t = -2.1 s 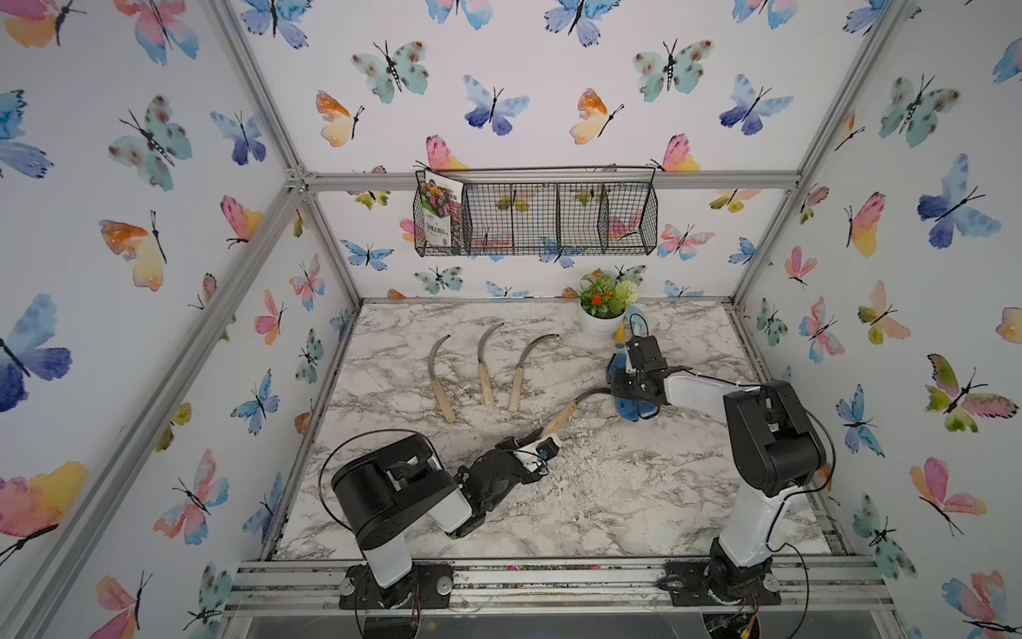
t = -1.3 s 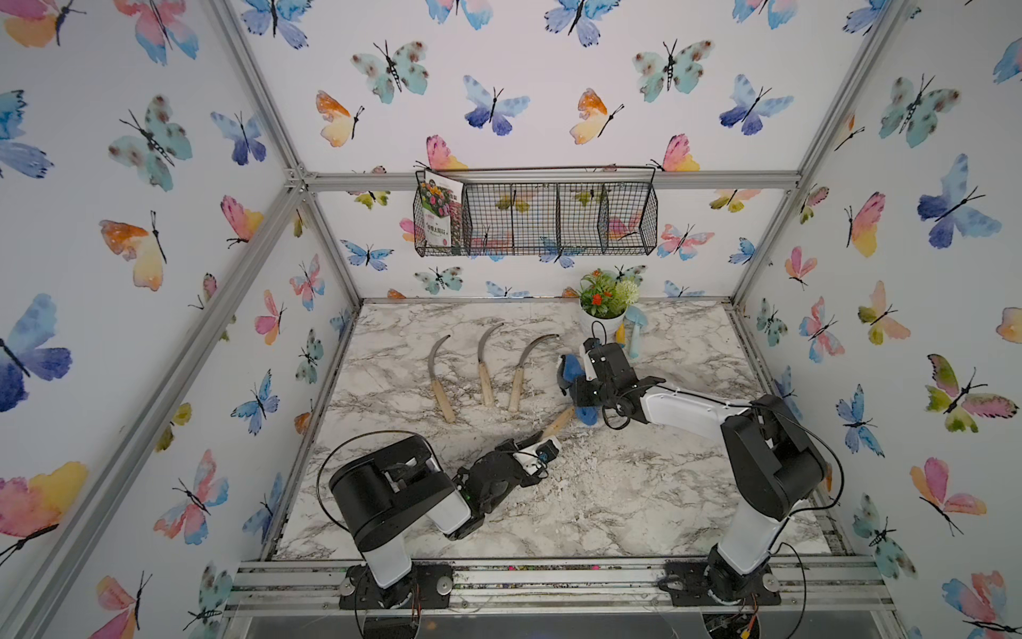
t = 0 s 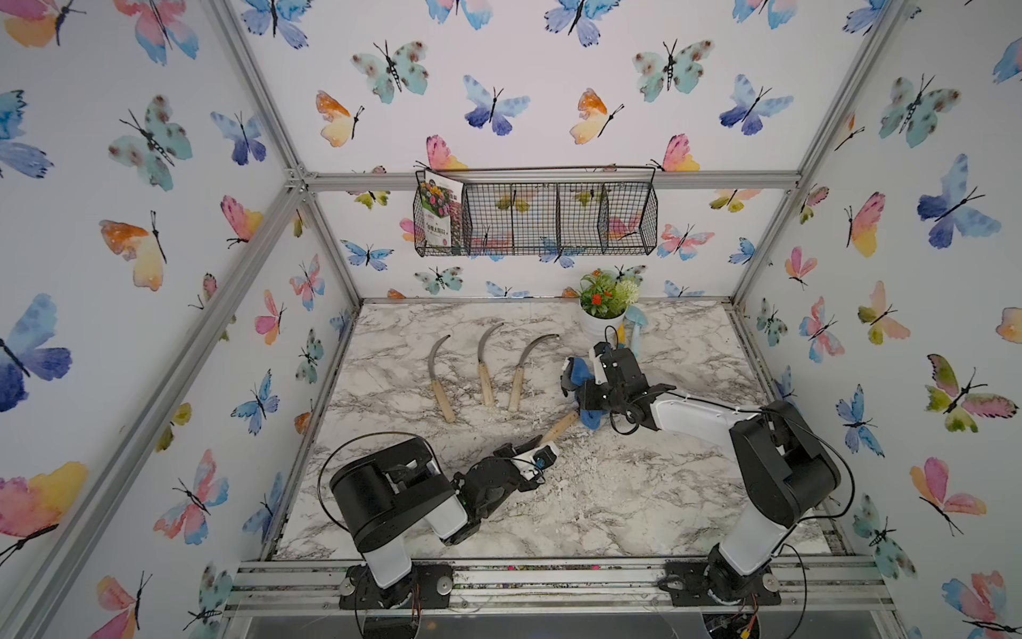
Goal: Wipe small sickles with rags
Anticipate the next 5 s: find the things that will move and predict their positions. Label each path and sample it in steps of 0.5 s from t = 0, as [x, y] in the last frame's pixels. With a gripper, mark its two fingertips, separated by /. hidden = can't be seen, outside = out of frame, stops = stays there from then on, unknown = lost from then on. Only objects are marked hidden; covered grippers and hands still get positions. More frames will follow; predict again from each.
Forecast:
small sickle with wooden handle: [570, 417] [570, 419] [570, 419] [575, 419] [546, 397] [525, 380] [541, 385] [560, 400] [570, 395] [570, 377] [563, 371]
blue and grey rag: [581, 393] [595, 391] [573, 393] [608, 393] [633, 398] [652, 402] [610, 423] [579, 433] [577, 420] [577, 407] [576, 405]
robot's left gripper: [540, 437]/[545, 444] [540, 436]/[545, 444] [539, 436]/[544, 443] [541, 438]/[546, 445] [534, 429]/[539, 436] [489, 388]/[496, 389] [506, 408]/[511, 410] [522, 416]/[526, 418] [538, 424]/[543, 427] [551, 428]/[556, 430] [555, 432]/[560, 434]
robot's right gripper: [579, 388]/[583, 388] [622, 391]/[625, 392] [567, 391]/[571, 391] [610, 387]/[613, 388] [628, 392]/[631, 393] [656, 397]/[659, 398] [602, 420]/[606, 420] [570, 426]/[573, 425] [570, 415]/[574, 415] [564, 398]/[568, 398] [560, 399]/[563, 398]

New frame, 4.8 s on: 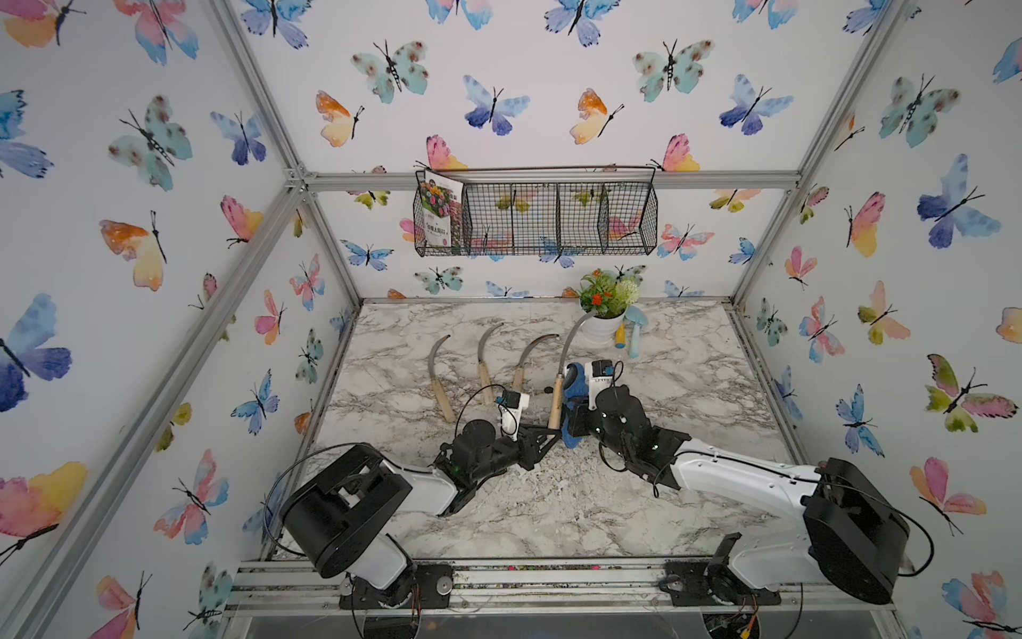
small sickle with wooden handle: [562, 371] [564, 372] [545, 360] [541, 357] [544, 356] [546, 356] [548, 357] [550, 358] [556, 359] [574, 369] [595, 379]
blue and grey rag: [575, 404] [577, 406] [578, 423] [553, 447] [545, 452] [546, 448] [545, 444] [546, 446] [549, 447] [575, 436] [601, 425]
robot's left gripper: [555, 431]/[560, 434] [557, 433]/[562, 436] [538, 416]/[542, 419] [536, 413]/[540, 417] [538, 416]/[542, 419] [542, 412]/[545, 416] [543, 414]/[547, 417] [546, 416]/[549, 420] [548, 415]/[552, 419] [560, 418]/[564, 422] [569, 429]/[574, 434]
robot's right gripper: [560, 398]/[563, 398] [562, 400]/[566, 400] [575, 415]/[578, 414] [540, 446]/[543, 444] [531, 445]/[533, 443] [531, 436]/[534, 435] [534, 435]/[537, 433] [542, 438]/[544, 436] [539, 436]/[542, 434] [565, 432]/[567, 431] [590, 423]/[592, 423]

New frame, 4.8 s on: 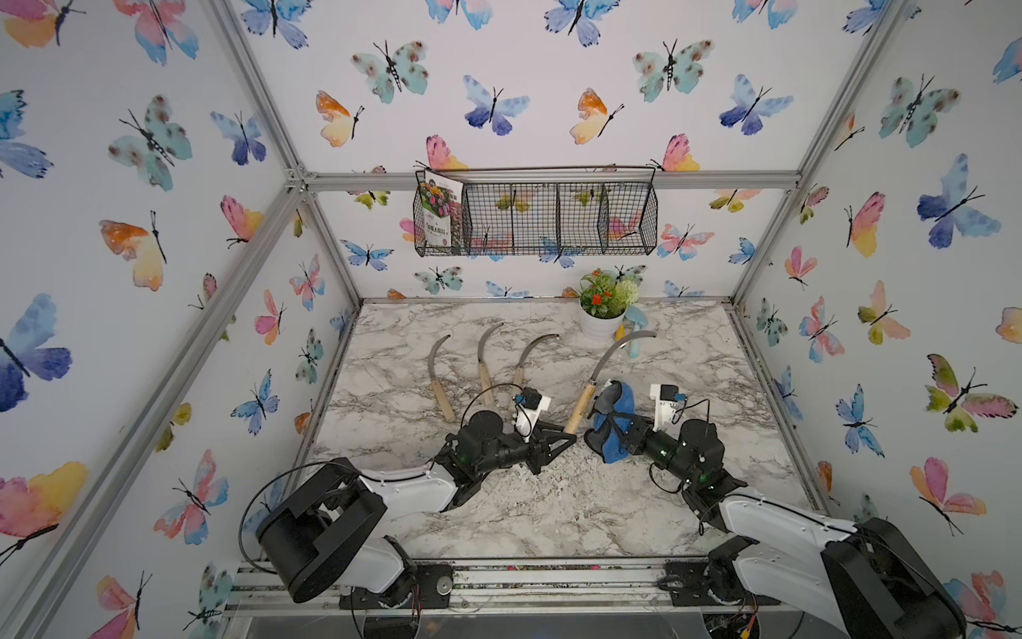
small sickle with wooden handle: [594, 380] [597, 378] [598, 369] [595, 370] [580, 383] [566, 388] [566, 379] stops
blue and grey rag: [610, 420] [588, 433] [587, 416] [598, 389] [592, 397] [581, 420] [578, 428] [576, 422] [581, 392] [582, 407] [586, 404]
robot's right gripper: [605, 413]/[607, 414] [576, 426]/[577, 426] [577, 415]/[578, 415] [601, 367]/[601, 367] [575, 405]/[576, 405] [570, 417]/[571, 417] [572, 419]/[572, 420] [562, 424]/[563, 425] [571, 382]/[572, 382] [572, 393]/[573, 393] [577, 406]/[578, 406]

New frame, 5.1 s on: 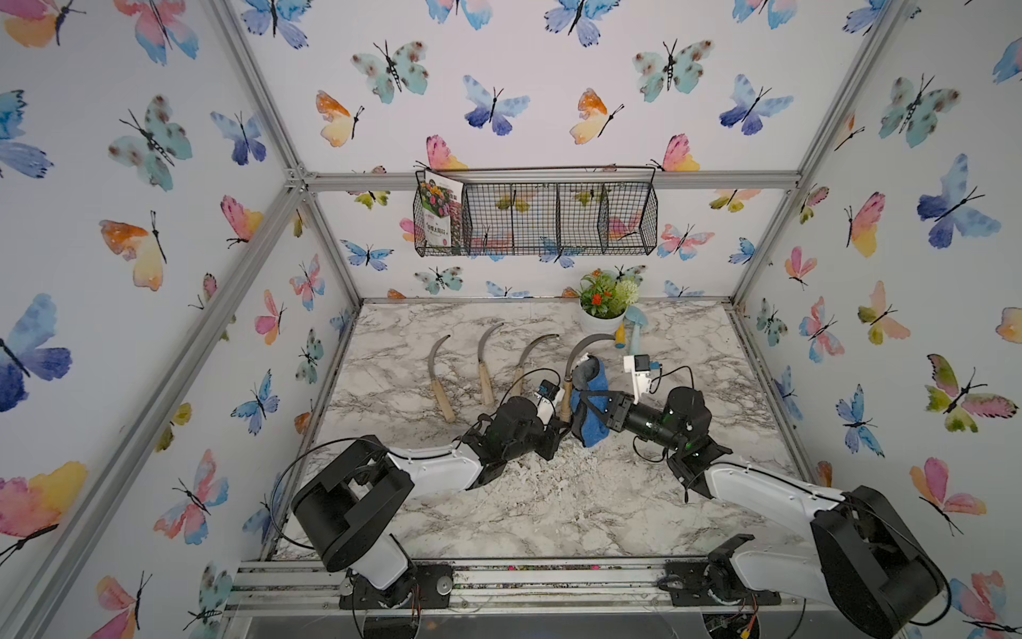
small sickle with wooden handle: [573, 375] [570, 380] [569, 374] [569, 372] [573, 378] [589, 382] [594, 382] [600, 386] stops
blue and grey rag: [588, 401] [580, 419] [580, 395] [580, 395] [589, 410] [603, 394] [599, 386] [604, 363] [627, 344] [615, 370] [614, 368]
robot's left gripper: [563, 421]/[569, 426] [558, 427]/[565, 431] [558, 420]/[564, 424] [558, 418]/[565, 422] [559, 421]/[566, 426] [576, 427]/[582, 432] [583, 428]/[589, 432] stops
robot's right gripper: [578, 394]/[580, 393] [567, 415]/[569, 415] [567, 400]/[568, 400] [570, 391]/[571, 391] [570, 412]/[572, 412] [597, 386]/[598, 386] [591, 385]/[592, 385] [596, 354]/[597, 354] [631, 337]/[631, 336] [613, 362]/[613, 362] [603, 372]/[603, 372]

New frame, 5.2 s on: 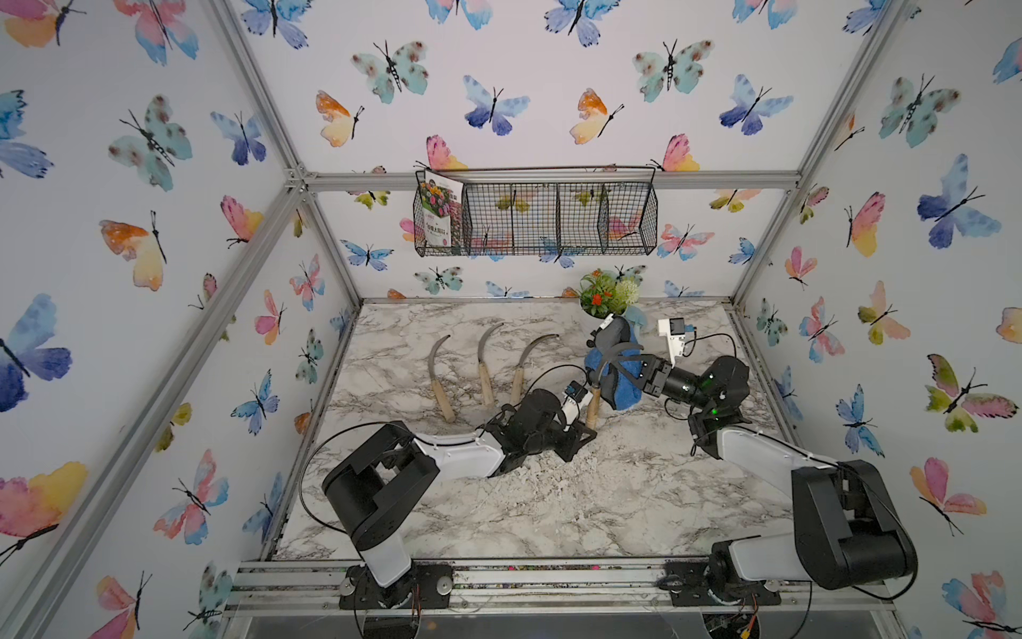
small sickle with wooden handle: [604, 383] [607, 383] [611, 390] [614, 397] [612, 393] [611, 393] [608, 393] [610, 393] [595, 382] [577, 358] [580, 375]
blue and grey rag: [616, 364] [634, 344] [631, 352] [614, 372] [617, 353] [623, 346] [605, 380] [632, 342] [672, 343] [696, 383] [687, 405]
robot's left gripper: [587, 429]/[593, 434] [587, 430]/[593, 435] [590, 440]/[595, 445] [596, 448]/[600, 453] [596, 446]/[601, 451] [596, 445]/[601, 450] [594, 445]/[599, 450] [594, 445]/[599, 450] [580, 435]/[585, 439] [569, 420]/[577, 421] [558, 427]/[565, 427]
robot's right gripper: [612, 357]/[612, 357] [636, 337]/[636, 336] [632, 343]/[632, 342] [609, 372]/[609, 372] [618, 342]/[617, 341] [626, 337]/[625, 336] [604, 373]/[604, 373] [633, 339]/[633, 338] [673, 335]/[674, 334] [690, 377]/[693, 378] [681, 398]/[684, 399]

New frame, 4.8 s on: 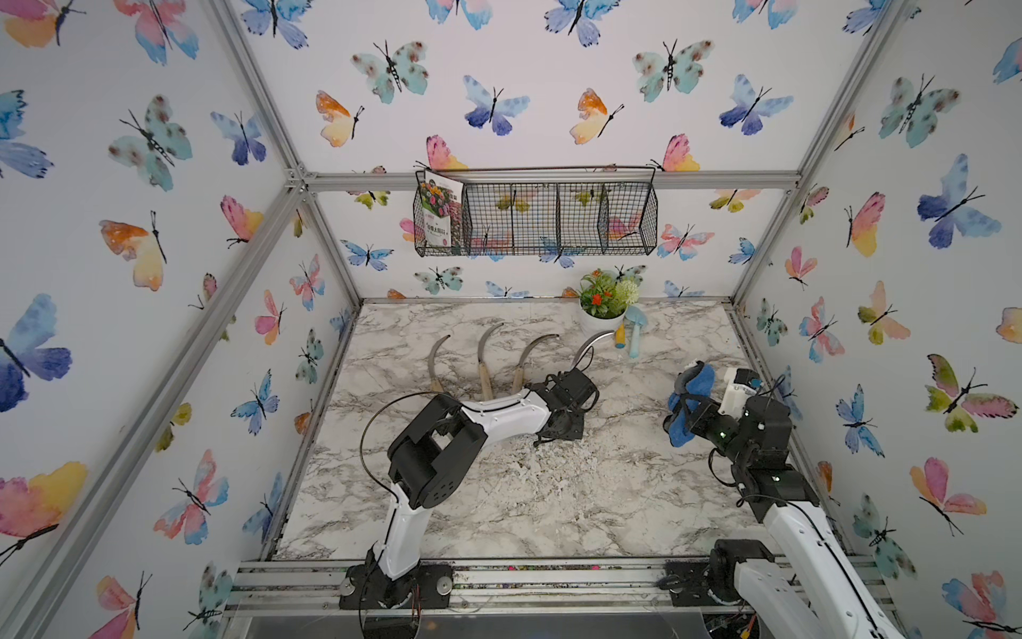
small sickle with wooden handle: [580, 371] [581, 384] [584, 388] [589, 390] [593, 394] stops
blue and grey rag: [688, 403] [685, 410] [682, 413] [684, 408] [687, 399] [690, 390] [687, 379] stops
robot's left gripper: [561, 427]/[569, 428] [553, 425]/[561, 425] [553, 423]/[564, 424] [558, 419]/[567, 421] [573, 427]/[581, 431] [557, 400]/[595, 416] [462, 357]/[504, 353] [404, 343]/[442, 326] [364, 373]/[403, 347] [353, 434]/[391, 410] [381, 404]/[421, 395]
robot's right gripper: [682, 395]/[685, 396] [678, 404]/[681, 405] [675, 406]/[678, 407] [676, 405]/[679, 407] [685, 404]/[688, 406] [693, 387]/[696, 389] [678, 341]/[701, 359] [685, 318]/[709, 346] [699, 347]/[734, 373] [707, 406]/[748, 426] [679, 386]/[718, 394]

